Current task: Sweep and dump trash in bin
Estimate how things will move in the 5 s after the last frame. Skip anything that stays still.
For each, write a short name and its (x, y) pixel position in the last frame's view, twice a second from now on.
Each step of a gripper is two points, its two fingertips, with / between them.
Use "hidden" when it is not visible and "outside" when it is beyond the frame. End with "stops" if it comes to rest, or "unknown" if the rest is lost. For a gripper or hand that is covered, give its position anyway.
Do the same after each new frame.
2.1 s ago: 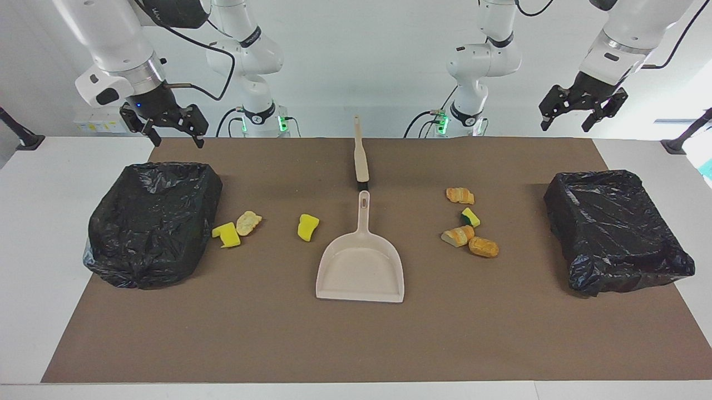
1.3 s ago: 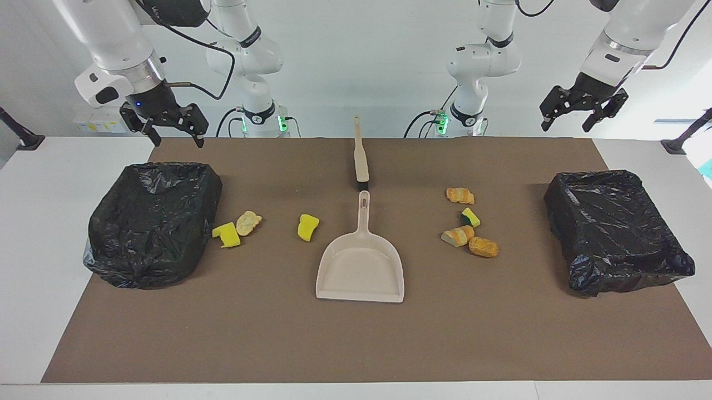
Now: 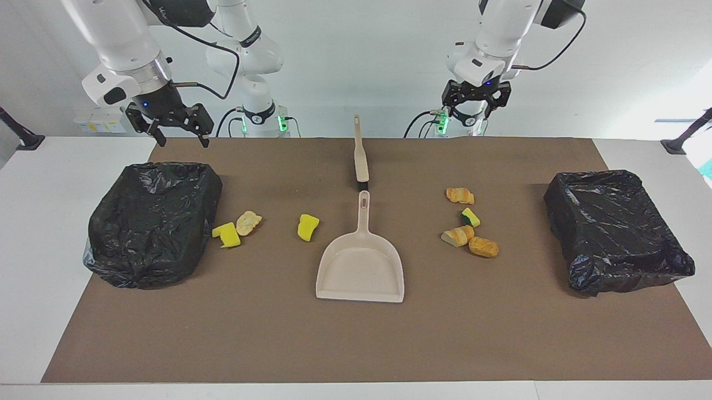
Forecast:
beige dustpan: (360, 260) (360, 260) (360, 260) (360, 260) (360, 260) (360, 260) (360, 260) (354, 258) (362, 254) (348, 237) (344, 224)
beige hand brush: (360, 157) (360, 157) (360, 157) (360, 157) (360, 157) hidden hidden hidden (405, 158) (453, 167) (499, 185)
robot's left gripper: (450, 115)/(484, 116) (409, 125)/(440, 124) (370, 127)/(398, 126) (348, 135)/(373, 135) (343, 140)/(368, 140) (345, 139)/(368, 139) (354, 138)/(361, 138) (366, 132)/(373, 132) (399, 133)/(406, 132) (440, 135)/(448, 134) (484, 160)/(491, 159)
robot's right gripper: (165, 144)/(205, 145) (175, 148)/(215, 148) (206, 162)/(245, 162) (254, 180)/(290, 181) (316, 201)/(349, 203) (347, 215)/(378, 217) (356, 219)/(374, 220) (351, 214)/(361, 215) (336, 212)/(346, 208) (303, 214)/(309, 205) (297, 208)/(300, 200)

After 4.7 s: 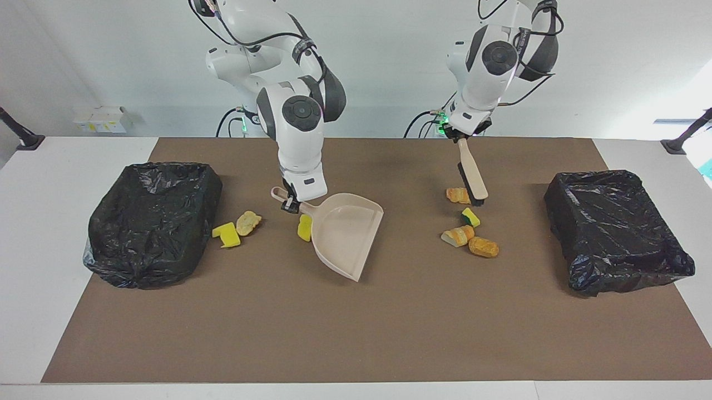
beige dustpan: (340, 230) (346, 220) (350, 220) (355, 219) (358, 219) (362, 219) stops
beige hand brush: (471, 170) (517, 194) (501, 214) (477, 218) (438, 209) (404, 200) (416, 193) (435, 185) (467, 174) (464, 176) (449, 187)
small croissant: (459, 196) (459, 196) (459, 196) (459, 196) (459, 196) (459, 196) (459, 196) (459, 196) (461, 195) (462, 195) (448, 207)
yellow-green sponge piece: (469, 218) (469, 218) (469, 218) (460, 216) (423, 209) (394, 204) (382, 201) (374, 199) stops
striped bread piece: (457, 236) (457, 236) (457, 236) (452, 234) (420, 233) (392, 229) (378, 226) (368, 223) stops
golden bread roll: (483, 247) (483, 247) (483, 247) (462, 250) (425, 254) (420, 256) stops
robot's left gripper: (455, 141)/(463, 140) (499, 168)/(507, 167) (488, 188)/(495, 188) (463, 193)/(471, 192) (429, 186)/(436, 186) (396, 179)/(404, 180) (391, 168)/(398, 169) (424, 158)/(432, 157) (448, 144)/(455, 141) (443, 153)/(449, 150) (427, 168)/(433, 166)
robot's right gripper: (296, 212)/(301, 203) (306, 210)/(308, 201) (310, 213)/(312, 205) (315, 215)/(316, 207) (318, 216)/(319, 208) (323, 218)/(324, 210) stops

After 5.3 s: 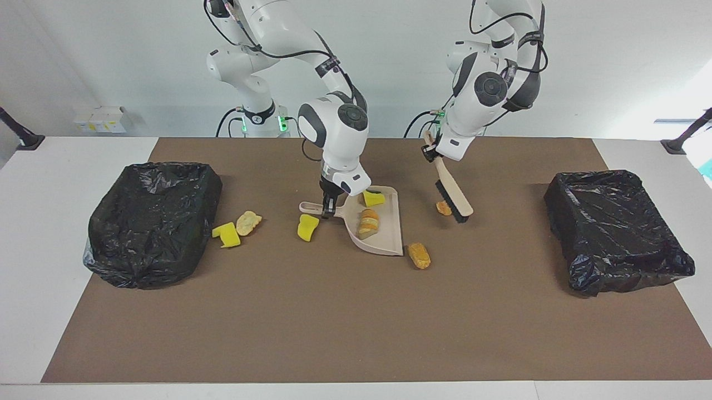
beige hand brush: (449, 186) (469, 172) (451, 185) (407, 182) (398, 183) (422, 195) (456, 224) (462, 248) (449, 243) (433, 224) (419, 211)
small croissant: (449, 207) (451, 207) (443, 208) (405, 208) (391, 204) (384, 202) (381, 202) stops
golden bread roll: (419, 256) (419, 256) (419, 256) (419, 256) (419, 256) (419, 256) (419, 256) (419, 256) (416, 252) (403, 234) (392, 221)
robot's left gripper: (430, 161)/(437, 159) (449, 147)/(455, 144) (432, 164)/(439, 162) (393, 160)/(400, 160) (385, 158)/(392, 160) (424, 165)/(432, 167) (472, 198)/(481, 202) (482, 228)/(490, 233) (469, 222)/(476, 227) (451, 196)/(457, 200) (419, 182)/(426, 186)

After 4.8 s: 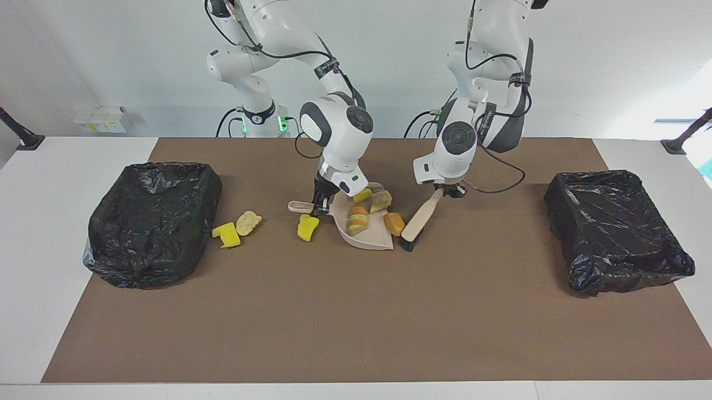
beige dustpan: (356, 214) (356, 214) (356, 215) (356, 218) (358, 218) (345, 215) (336, 212) (314, 210) (263, 211) (196, 214) (137, 208)
beige hand brush: (422, 216) (415, 205) (416, 194) (435, 180) (440, 165) (407, 161) (387, 167) (375, 171) stops
small croissant: (379, 201) (378, 199) (377, 199) (380, 202) (384, 202) (363, 196) (353, 193) (331, 190) (283, 190) (219, 195) (162, 193)
yellow-green sponge piece: (362, 194) (362, 194) (362, 195) (364, 197) (366, 198) (344, 196) (334, 193) (313, 190) (265, 189) (204, 191) (148, 186)
striped bread piece: (358, 220) (358, 220) (357, 221) (359, 223) (362, 224) (341, 224) (330, 222) (308, 220) (257, 221) (188, 222) (127, 213)
golden bread roll: (394, 224) (391, 218) (389, 214) (392, 218) (394, 218) (379, 210) (359, 211) (330, 210) (278, 212) (208, 218) (147, 214)
robot's left gripper: (437, 189)/(443, 194) (406, 177)/(413, 179) (414, 167)/(422, 168) (436, 148)/(444, 149) (434, 134)/(442, 134) (400, 136)/(407, 136) (370, 153)/(377, 153) (365, 150)/(372, 150) (364, 152)/(371, 152) (360, 153)/(371, 152) (356, 157)/(382, 153)
robot's right gripper: (314, 217)/(314, 209) (313, 218)/(313, 210) (313, 218)/(313, 210) (314, 221)/(314, 213) (315, 223)/(317, 214) (298, 224)/(300, 216) (292, 225)/(294, 216) (270, 222)/(272, 213) (218, 223)/(221, 214) (145, 219)/(152, 209) (76, 198)/(83, 189)

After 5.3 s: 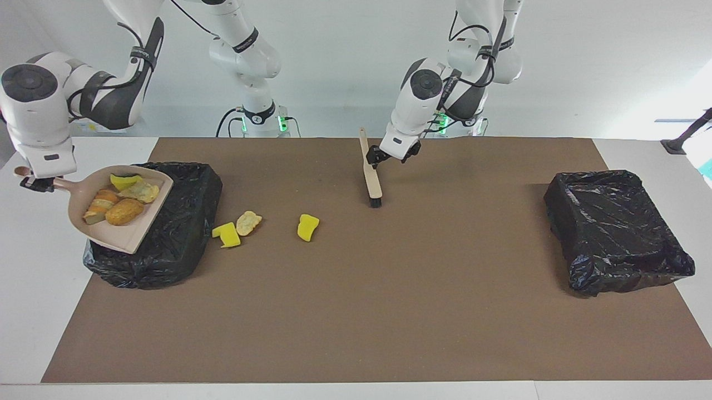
beige dustpan: (113, 206) (108, 202) (101, 203) (88, 198) (80, 197) (90, 200) (129, 206) (176, 215) (218, 225) (269, 238) (324, 244)
small croissant: (140, 191) (141, 194) (157, 201) (167, 204) (167, 204) (167, 204) (167, 204) hidden (167, 204) stops
yellow-green sponge piece: (126, 181) (130, 182) (140, 185) (129, 186) (126, 193) (136, 201) hidden hidden (150, 198) stops
striped bread piece: (101, 207) (99, 201) (133, 209) (150, 210) (150, 210) (150, 210) hidden hidden (150, 210) stops
golden bread roll: (123, 211) (125, 213) (158, 224) (167, 227) (167, 227) (167, 227) (167, 227) hidden (167, 227) stops
robot's left gripper: (374, 167)/(400, 162) (431, 159)/(459, 155) (473, 161)/(503, 159) (504, 151)/(537, 149) (527, 140)/(562, 139) (526, 145)/(561, 144) (543, 149)/(582, 148) stops
robot's right gripper: (49, 189)/(57, 180) (44, 173)/(53, 165) (39, 167)/(48, 159) (25, 160)/(34, 152) (15, 161)/(21, 151) (18, 161)/(25, 152) (60, 173)/(69, 166) (117, 188)/(127, 181) (179, 193)/(190, 187) (248, 197)/(259, 194) (309, 202)/(320, 200)

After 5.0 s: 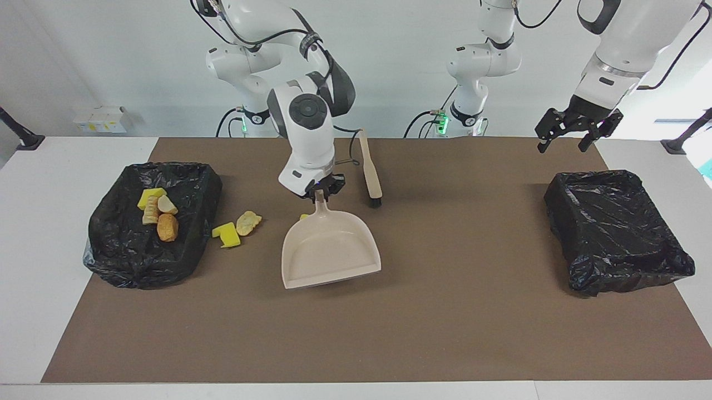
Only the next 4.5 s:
beige dustpan: (329, 244) (360, 254) (369, 265) (372, 270) stops
robot's left gripper: (543, 150)/(581, 148) (543, 150)/(581, 148) (543, 150)/(581, 148) (543, 150)/(581, 148) (542, 151)/(580, 150) (541, 151)/(579, 150) (540, 151)/(578, 150) (533, 161)/(570, 159) (482, 184)/(516, 179) (410, 209)/(442, 203)
robot's right gripper: (315, 202)/(326, 200) (355, 213)/(365, 212) (358, 224)/(368, 223) (352, 230)/(375, 228) (346, 219)/(377, 217) (331, 189)/(364, 187) (317, 165)/(349, 163) (334, 159)/(363, 154) (350, 150)/(377, 146) (357, 150)/(379, 146)

